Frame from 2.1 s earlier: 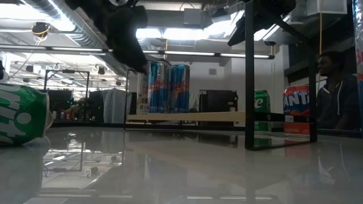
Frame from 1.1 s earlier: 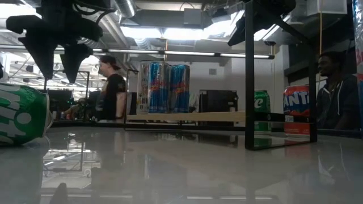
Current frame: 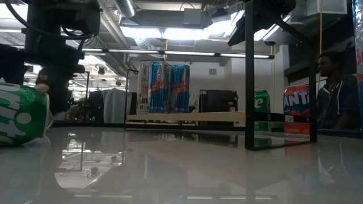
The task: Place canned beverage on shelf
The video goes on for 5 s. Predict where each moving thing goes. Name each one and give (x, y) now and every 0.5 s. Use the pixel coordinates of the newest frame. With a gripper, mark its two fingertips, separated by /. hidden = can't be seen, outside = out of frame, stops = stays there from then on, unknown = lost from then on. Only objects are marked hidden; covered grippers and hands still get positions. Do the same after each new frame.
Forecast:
blue Red Bull can: (31, 118) (31, 118) (32, 118) (38, 118) (59, 116) (93, 107) (136, 92) (169, 74) (191, 78) stops
robot's left gripper: (53, 102)/(19, 101) (54, 102)/(20, 101) (50, 112)/(15, 112) (50, 122)/(20, 124) (73, 120)/(61, 125) (120, 103)/(120, 105) (151, 78)/(158, 75) (177, 55)/(187, 48) (192, 62)/(204, 56) (191, 67)/(205, 61) (192, 69)/(208, 61)
robot's right gripper: (240, 37)/(229, 45) (240, 37)/(229, 45) (240, 37)/(229, 46) (240, 37)/(229, 46) (240, 37)/(229, 45) (240, 37)/(229, 45) (240, 37)/(229, 45) (237, 35)/(227, 44) (233, 31)/(223, 40) stops

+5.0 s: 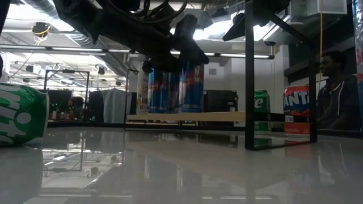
robot's left gripper: (192, 69)/(208, 61) (191, 69)/(207, 61) (195, 53)/(210, 46) (196, 37)/(211, 30) (214, 22)/(230, 17) (210, 29)/(218, 21) (196, 46)/(199, 35) (196, 55)/(200, 46) (197, 56)/(201, 47) (192, 69)/(194, 62) (191, 68)/(195, 63)

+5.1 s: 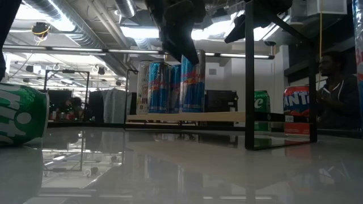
blue Red Bull can: (192, 81) (185, 82) (178, 83) (176, 83) stops
robot's left gripper: (191, 68)/(195, 63) (188, 68)/(193, 65) (176, 68)/(182, 66) (172, 69)/(179, 67) (172, 69)/(180, 66) (173, 65)/(182, 61) (175, 39)/(181, 30) (144, 30)/(147, 13) (77, 44)/(74, 26) (31, 85)/(19, 75) (18, 105)/(10, 99)
robot's right gripper: (236, 34)/(226, 43) (236, 34)/(226, 43) (236, 34)/(226, 43) (236, 34)/(226, 43) (236, 34)/(226, 43) (236, 34)/(226, 43) (237, 31)/(227, 40) (237, 31)/(227, 39) (246, 11)/(228, 28) stops

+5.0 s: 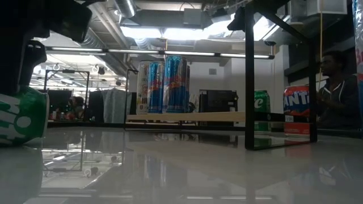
green Sprite can: (7, 115) (7, 115) (5, 115) (4, 115) (23, 112) (74, 104) (145, 77) (174, 62) (179, 60) stops
robot's left gripper: (18, 104)/(9, 97) (20, 108)/(12, 100) (37, 108)/(31, 99) (25, 115)/(19, 107) (17, 130)/(11, 130) (111, 102)/(126, 94) (162, 65)/(181, 58) (183, 45)/(201, 41) (185, 46)/(203, 43) (185, 46)/(203, 42) (187, 43)/(205, 39)
robot's right gripper: (245, 12)/(228, 29) (245, 12)/(228, 29) (245, 12)/(228, 29) (245, 12)/(228, 29) (245, 12)/(228, 29) (245, 12)/(228, 29) (243, 9)/(227, 28) outside/(206, 25) (198, 12)/(196, 34) (190, 15)/(191, 38) (185, 28)/(188, 51)

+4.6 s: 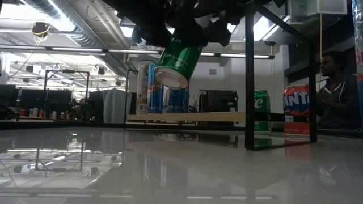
green Sprite can: (180, 60) (181, 58) (181, 57) (184, 59) (186, 61) (188, 62) (190, 66) (193, 70) (194, 75) (193, 79) (193, 83)
robot's left gripper: (185, 46)/(203, 42) (187, 42)/(205, 39) (187, 42)/(205, 39) (187, 43)/(207, 39) (192, 47)/(214, 41) (182, 33)/(202, 27) (153, 18)/(166, 9) (147, 21)/(158, 11) stops
robot's right gripper: (189, 19)/(191, 42) (185, 29)/(188, 52) (185, 29)/(187, 49) (185, 29)/(187, 49) (189, 34)/(189, 52) (190, 38)/(191, 54) (191, 41)/(191, 56) (194, 43)/(195, 55) (192, 59)/(194, 68) (188, 67)/(191, 75) (189, 68)/(192, 77)

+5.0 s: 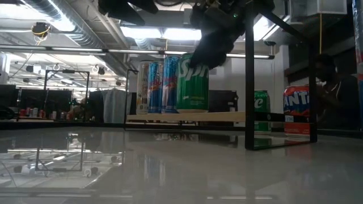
robot's right gripper: (189, 68)/(192, 77) (189, 68)/(193, 77) (195, 42)/(198, 55) outside/(215, 5) outside outside outside/(343, 8) outside/(348, 23) outside/(351, 33) outside/(347, 19) outside/(343, 8)

